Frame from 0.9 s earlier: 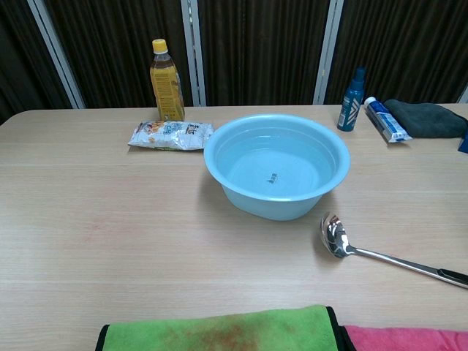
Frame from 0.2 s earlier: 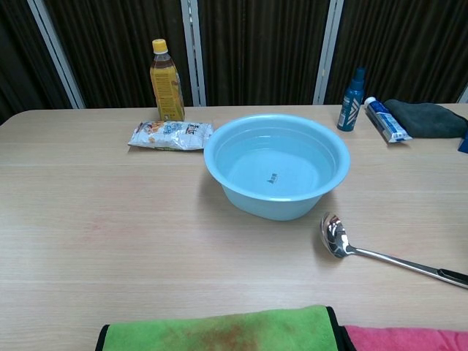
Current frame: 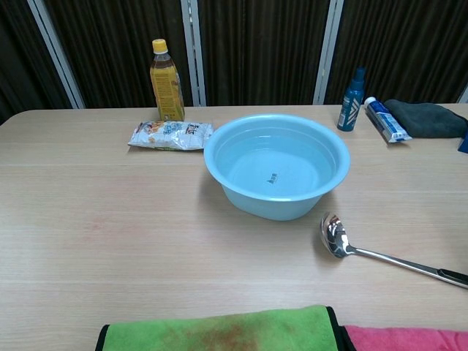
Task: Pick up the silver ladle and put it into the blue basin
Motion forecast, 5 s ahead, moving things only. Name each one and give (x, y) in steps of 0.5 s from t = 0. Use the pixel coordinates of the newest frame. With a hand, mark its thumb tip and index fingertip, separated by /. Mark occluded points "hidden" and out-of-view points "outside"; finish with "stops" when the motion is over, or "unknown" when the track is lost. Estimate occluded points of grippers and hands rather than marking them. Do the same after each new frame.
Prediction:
silver ladle: (388, 257) (388, 257) (388, 257) (388, 257) (388, 257) (389, 271) (390, 274) (400, 270) (403, 255) (407, 220) (404, 188)
five-fingered robot hand: outside (467, 273)/(464, 241) (456, 279)/(431, 249) (437, 280)/(415, 252) (422, 284)/(404, 259) (419, 281)/(412, 272) (424, 271)/(423, 265) (443, 260)/(441, 254) (455, 244)/(454, 237) (465, 205)/(463, 198) (457, 168)/(454, 160)

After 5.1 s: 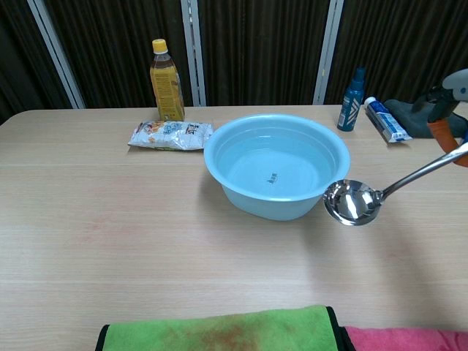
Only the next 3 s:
silver ladle: (404, 182) (362, 149) (324, 135) (309, 145) (302, 157) (296, 162) (295, 157)
five-fingered robot hand: (455, 160)/(451, 152) (396, 131)/(394, 124) (354, 117)/(350, 111) (337, 127)/(333, 121) (330, 145)/(327, 139) (324, 151)/(321, 144) (322, 143)/(318, 135)

